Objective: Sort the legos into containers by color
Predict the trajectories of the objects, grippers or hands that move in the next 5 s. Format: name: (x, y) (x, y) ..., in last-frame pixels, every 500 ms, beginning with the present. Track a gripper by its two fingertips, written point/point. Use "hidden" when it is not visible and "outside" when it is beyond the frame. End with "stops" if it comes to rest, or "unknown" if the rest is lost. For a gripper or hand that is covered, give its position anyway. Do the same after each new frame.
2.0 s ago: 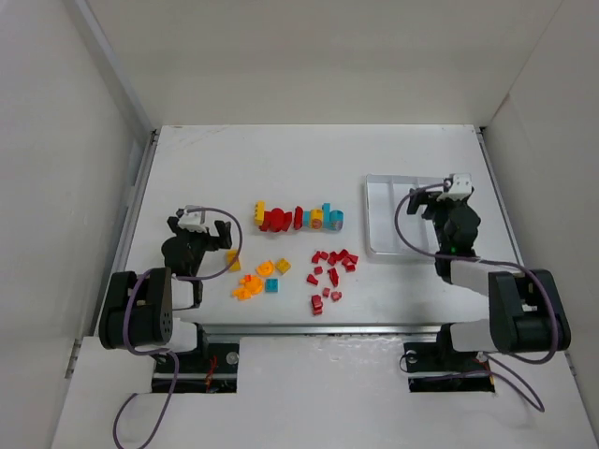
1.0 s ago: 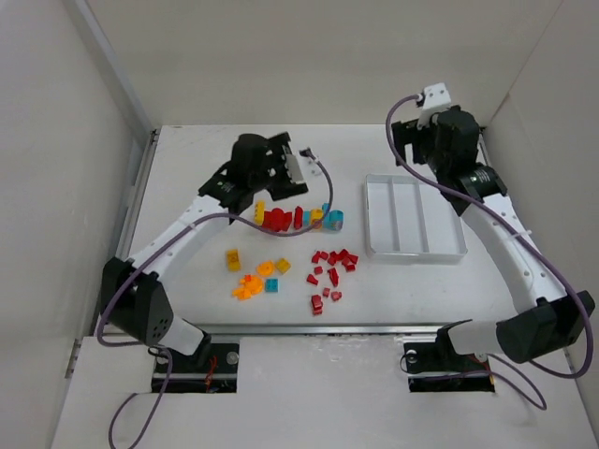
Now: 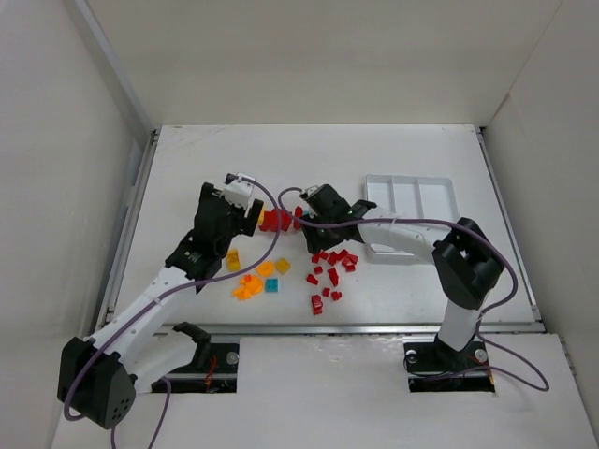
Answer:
red lego brick: (315, 257) (315, 257) (315, 257) (315, 255) (315, 253) hidden hidden hidden hidden (385, 217) (385, 217)
robot's left gripper: (218, 198)/(249, 209) (223, 205)/(256, 214) (224, 205)/(257, 214) (223, 207)/(257, 214) (220, 205)/(254, 214) (258, 210)/(281, 236) (286, 202)/(301, 234) (259, 208)/(288, 231) (238, 220)/(271, 235) stops
robot's right gripper: (309, 250)/(321, 244) (309, 260)/(317, 259) (311, 262)/(324, 261) (312, 257)/(317, 256) (322, 225)/(328, 224) (376, 211)/(381, 210) (375, 214)/(394, 211) (330, 255)/(342, 247) (322, 278)/(333, 273) (327, 275)/(339, 270) (336, 265)/(349, 258)

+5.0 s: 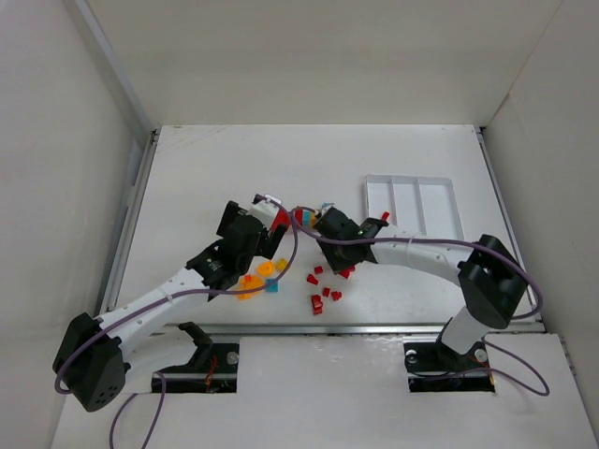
long red lego piece: hidden hidden hidden (390, 210) (389, 224) (388, 224) (387, 224) (387, 224) (388, 224) (389, 224) hidden
red lego brick: (312, 279) (312, 279) (312, 279) (312, 279) hidden hidden hidden hidden hidden (377, 223) hidden
robot's left gripper: (236, 219)/(269, 234) (237, 219)/(269, 234) (252, 221)/(279, 241) (305, 251)/(300, 281) (314, 265)/(302, 288) (317, 274)/(312, 282) (316, 277)/(314, 281) (371, 207)/(372, 213) (384, 205)/(388, 235) (330, 198)/(340, 236) (268, 224)/(291, 254)
robot's right gripper: (336, 265)/(349, 258) (337, 269)/(344, 265) (343, 249)/(343, 249) (392, 207)/(392, 207) (378, 202)/(399, 204) (380, 202)/(401, 203) (380, 202)/(401, 203) (398, 178)/(419, 184) (404, 176)/(427, 182) (360, 213)/(380, 208) (346, 255)/(357, 250)

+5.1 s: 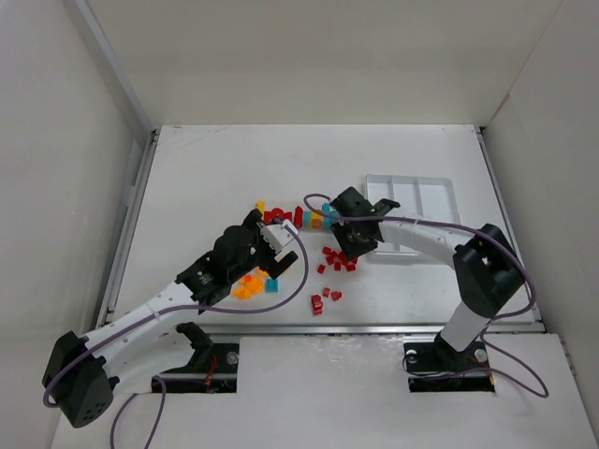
red lego slope: (353, 258) (353, 258) hidden hidden (375, 210) hidden hidden hidden hidden (374, 212) (374, 212)
robot's left gripper: (266, 224)/(290, 253) (263, 225)/(288, 252) (262, 225)/(287, 251) (266, 225)/(290, 253) (274, 232)/(292, 263) (276, 233)/(290, 256) (274, 231)/(290, 257) (273, 231)/(289, 256) (283, 236)/(295, 267) (316, 223)/(319, 250) (328, 235)/(323, 257)
robot's right gripper: (348, 258)/(359, 253) (350, 262)/(360, 257) (345, 261)/(350, 258) (379, 202)/(385, 202) (372, 198)/(392, 198) (332, 239)/(346, 233) (334, 251)/(347, 247) (335, 250)/(344, 247) (353, 223)/(357, 222) (382, 221)/(389, 222) (382, 212)/(394, 213)

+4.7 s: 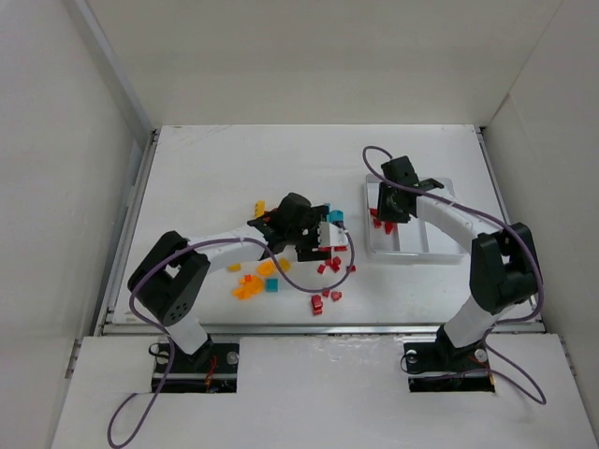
robot's left gripper: (320, 222)/(321, 251) (326, 242)/(320, 262) (326, 248)/(323, 256) (327, 238)/(326, 243) (388, 223)/(388, 228) (374, 209)/(376, 243) (302, 228)/(309, 263) (283, 229)/(296, 263) (282, 227)/(296, 260) (281, 226)/(295, 259) (289, 233)/(298, 265)
robot's right gripper: (380, 219)/(391, 220) (382, 214)/(394, 215) (383, 215)/(395, 215) (385, 216)/(398, 216) (404, 200)/(419, 203) (395, 202)/(415, 203) (340, 238)/(356, 230) (337, 247)/(350, 237) (336, 251)/(343, 245) (337, 247)/(340, 245) (388, 206)/(393, 207)

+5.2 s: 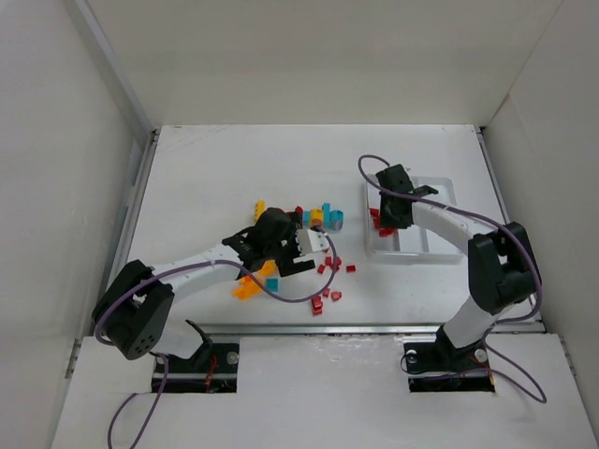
small red lego piece: (337, 261) (337, 261) (337, 261) (337, 261) hidden (383, 245) stops
robot's left gripper: (292, 229)/(300, 262) (288, 225)/(300, 257) (262, 225)/(284, 251) (261, 222)/(285, 247) (276, 228)/(292, 258) (309, 251)/(297, 282) (333, 264)/(311, 281) (318, 292)/(302, 300) (323, 299)/(306, 307) (322, 299)/(315, 302) (365, 238)/(362, 246)
robot's right gripper: (385, 225)/(394, 225) (341, 237)/(370, 229) (333, 257)/(343, 252) (332, 260)/(338, 257) (351, 236)/(355, 235) (386, 231)/(397, 233) (376, 223)/(405, 228) (370, 233)/(399, 235) (373, 241)/(402, 245) (376, 246)/(406, 248) (398, 205)/(428, 213)

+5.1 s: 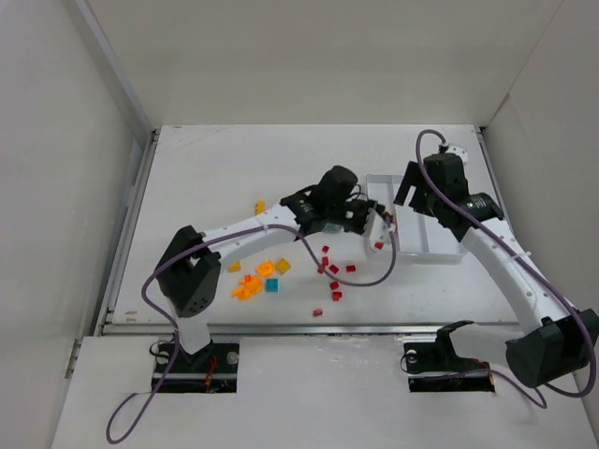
small red lego brick: (351, 268) (351, 268) (351, 268) (351, 268) (351, 268) (351, 268) (351, 268) (351, 268) (349, 269) (374, 246) (390, 231)
robot's left gripper: (383, 219)/(381, 227) (407, 209)/(407, 216) (403, 215)/(403, 222) (379, 223)/(380, 230) (368, 207)/(374, 239) (279, 180)/(297, 213) (246, 215)/(272, 241) (242, 221)/(274, 235) stops
robot's right gripper: (400, 195)/(431, 204) (421, 192)/(453, 204) (423, 197)/(455, 210) (419, 199)/(452, 211) (413, 200)/(447, 209) (371, 197)/(401, 195) (340, 256)/(361, 248) (338, 271)/(360, 266) (346, 268)/(352, 267) (356, 237)/(364, 238) (375, 220)/(402, 226)

